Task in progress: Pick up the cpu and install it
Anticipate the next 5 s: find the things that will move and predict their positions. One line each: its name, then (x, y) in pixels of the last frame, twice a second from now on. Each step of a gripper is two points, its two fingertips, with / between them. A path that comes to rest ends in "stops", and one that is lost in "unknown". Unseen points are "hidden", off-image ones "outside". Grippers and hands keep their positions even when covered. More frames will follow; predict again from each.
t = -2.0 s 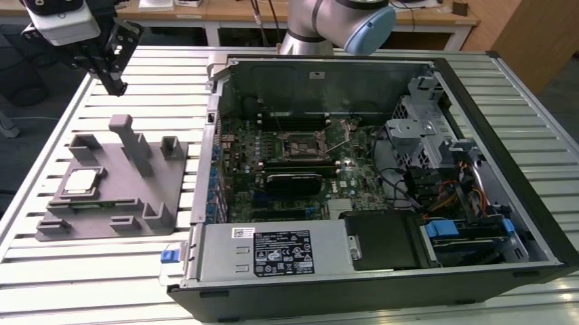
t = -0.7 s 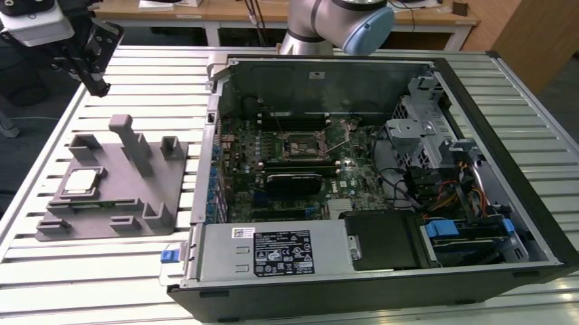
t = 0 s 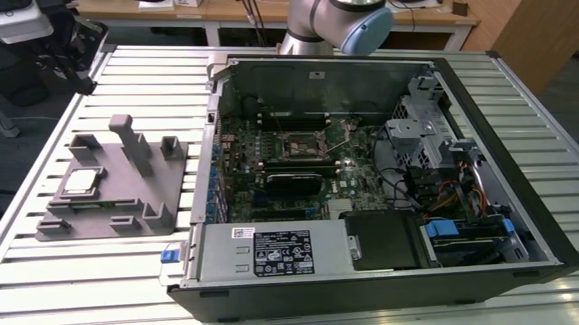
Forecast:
gripper: (96, 100)/(95, 99) (83, 98)/(83, 98) (68, 99)/(68, 99) (54, 100)/(54, 100) (46, 101)/(46, 101) (40, 101)/(40, 101) (36, 102)/(36, 102) (32, 102)/(32, 102) stops

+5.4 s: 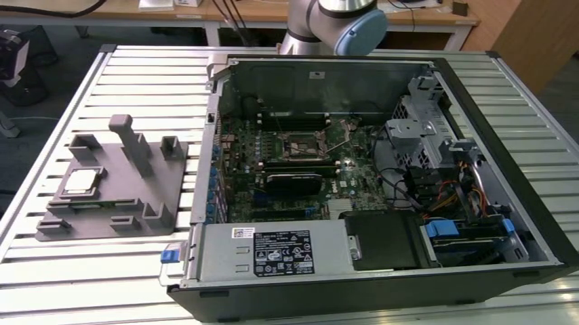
gripper: (32, 107)/(31, 107) (35, 110)/(26, 110) (42, 115)/(20, 114) (49, 117)/(15, 115) (50, 118)/(16, 117) (51, 120)/(17, 118) (52, 121)/(18, 119) stops

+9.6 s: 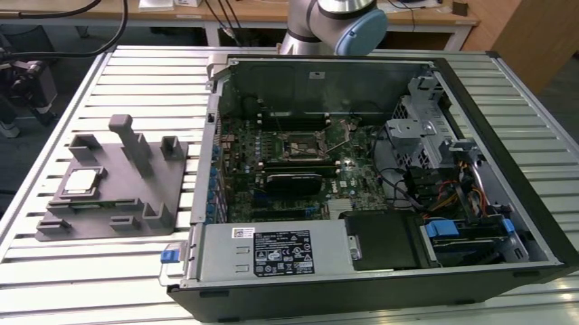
gripper: (58, 129)/(25, 128) (58, 130)/(26, 128) (59, 131)/(26, 129) (59, 131)/(27, 129) (60, 131)/(27, 130) (60, 132)/(28, 130) (61, 133)/(28, 131) (62, 134)/(30, 133) (63, 135)/(31, 134) stops

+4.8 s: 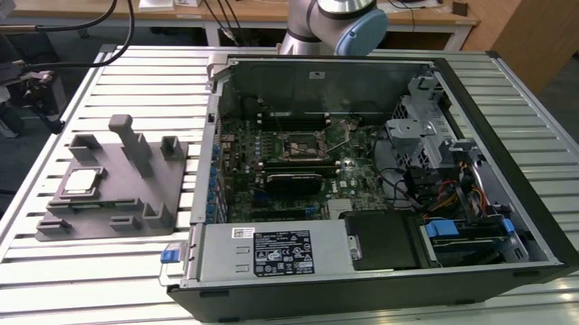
gripper: (66, 136)/(33, 136) (66, 136)/(33, 136) (67, 137)/(34, 138) (70, 140)/(38, 142) (73, 144)/(41, 146) (79, 148)/(36, 150) (84, 152)/(37, 154) (87, 155)/(42, 157) (90, 158)/(45, 159) (92, 160)/(48, 162) (95, 162)/(52, 164)

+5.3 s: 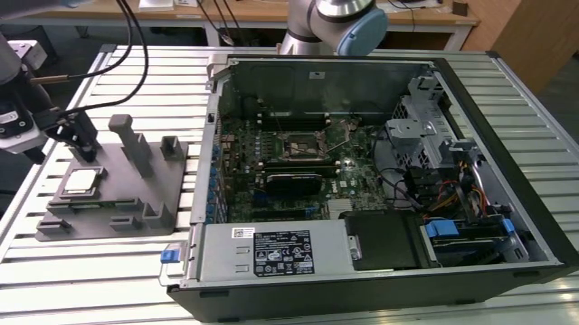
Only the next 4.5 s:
gripper: (97, 164)/(54, 166) (99, 167)/(57, 169) (101, 170)/(59, 172) (102, 173)/(61, 175) (104, 176)/(63, 178) (106, 179)/(66, 180) (107, 180)/(67, 182) (105, 182)/(70, 183) stops

